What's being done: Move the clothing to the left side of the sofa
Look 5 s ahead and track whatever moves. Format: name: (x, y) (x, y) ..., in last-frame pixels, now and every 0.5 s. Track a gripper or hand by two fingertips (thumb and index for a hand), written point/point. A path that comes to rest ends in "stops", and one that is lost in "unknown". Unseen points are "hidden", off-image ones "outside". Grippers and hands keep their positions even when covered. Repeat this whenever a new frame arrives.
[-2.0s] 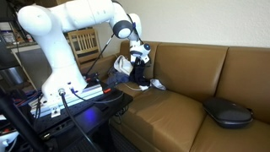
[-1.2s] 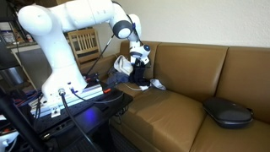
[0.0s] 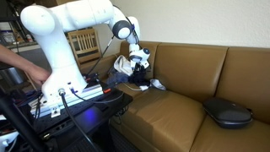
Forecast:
black garment: (138, 79) (138, 79) (138, 79) (138, 79) (138, 78) (134, 66) (135, 52) (129, 51) (124, 51) (120, 57) (119, 59)
white cloth: (124, 65) (124, 65) (124, 65) (124, 65) (124, 65) (126, 69) (128, 69) stops
human hand: (42, 85)/(51, 82) (51, 80)/(60, 79) (52, 81)/(61, 80) (54, 78)/(62, 77) (49, 73)/(57, 71) (10, 54)/(14, 53) outside outside outside outside outside
gripper: (136, 70)/(136, 70) (136, 70)/(136, 70) (136, 70)/(136, 70) (136, 70)/(136, 70) (136, 69)/(136, 69) (133, 53)/(133, 53) (134, 39)/(133, 39) (121, 36)/(121, 36) (117, 44)/(117, 43) (118, 57)/(114, 54) (128, 55)/(122, 52)

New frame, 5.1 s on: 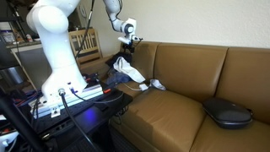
gripper: (131, 56)/(125, 53) (138, 69)/(134, 66) (144, 77)/(140, 74) (144, 77)/(140, 74) (151, 77)/(147, 74) (157, 77)/(155, 72) (156, 78)/(156, 72) (154, 78)/(154, 72) (152, 79)/(152, 73) (153, 84)/(152, 78) (154, 83)/(152, 78)

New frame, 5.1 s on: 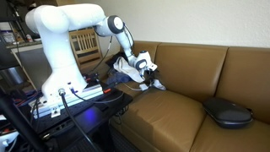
gripper: (154, 83)/(152, 78) (155, 83)/(153, 78) (153, 81)/(151, 77) (152, 80)/(152, 78) (154, 83)/(154, 83) (159, 87)/(160, 84) (155, 86)/(156, 80) (151, 82)/(153, 76) (151, 79)/(152, 76) (158, 82)/(161, 77) (165, 88)/(169, 82)

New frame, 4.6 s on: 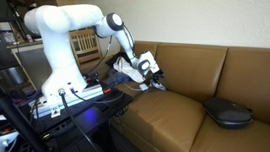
gripper: (160, 84)/(163, 78) (165, 88)/(169, 82) (167, 87)/(172, 81) (168, 77)/(173, 71) (173, 68)/(177, 62) (156, 78)/(160, 74) (147, 83)/(151, 80) (151, 85)/(155, 81) (152, 85)/(156, 81) (154, 85)/(157, 81) (155, 84)/(157, 82)

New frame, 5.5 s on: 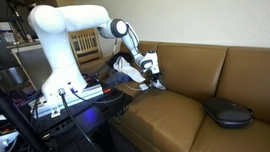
gripper: (156, 83)/(156, 82) (152, 83)/(154, 80) (152, 84)/(155, 79) (153, 84)/(155, 79) (154, 85)/(155, 79) (155, 85)/(155, 80) (154, 86)/(153, 82) (153, 89)/(154, 86) (153, 91)/(157, 90) (147, 90)/(153, 89) (147, 85)/(153, 84)

